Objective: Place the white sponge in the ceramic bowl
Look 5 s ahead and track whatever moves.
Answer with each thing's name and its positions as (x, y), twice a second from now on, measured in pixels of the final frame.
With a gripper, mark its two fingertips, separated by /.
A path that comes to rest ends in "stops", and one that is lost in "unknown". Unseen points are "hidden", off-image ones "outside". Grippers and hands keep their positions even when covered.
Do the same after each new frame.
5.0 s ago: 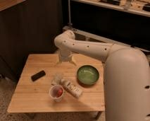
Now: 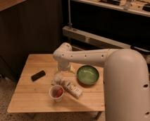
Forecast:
robot's right gripper: (72, 73)/(55, 74) (72, 74)/(55, 75) (72, 75)/(56, 76) (73, 76)/(56, 76) (73, 76)/(56, 77) (73, 77)/(56, 77) (73, 78)/(56, 78) (66, 74)/(49, 74) (65, 73)/(49, 73) stops

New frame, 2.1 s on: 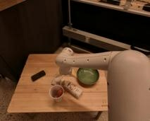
robot's right gripper: (73, 77)/(56, 77) (73, 77)/(56, 77) (73, 77)/(56, 77) (65, 73)/(48, 73) (65, 73)/(48, 73) (65, 74)/(49, 73) (64, 74)/(48, 74) (64, 75)/(48, 75) stops

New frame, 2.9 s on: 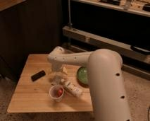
white sponge: (57, 80) (57, 79) (58, 79) (58, 79) (58, 78) (59, 78) (59, 78) (59, 78) (60, 77) stops
robot's right gripper: (64, 74)/(48, 74) (64, 75)/(48, 75) (64, 75)/(49, 75) (65, 75)/(49, 75) (65, 75)/(49, 75) (64, 76)/(48, 76) (63, 76)/(49, 76) (60, 77)/(54, 77) (59, 75)/(56, 75) (60, 75)/(57, 75) (61, 72)/(58, 72)

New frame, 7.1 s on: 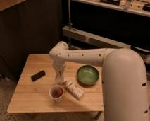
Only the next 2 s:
white sponge: (60, 78) (59, 75) (59, 72) (61, 69) (62, 68)
robot's right gripper: (60, 72)/(57, 72) (58, 70)/(55, 70) (59, 67)/(56, 67) (62, 64)/(59, 64) (65, 63)/(62, 63)

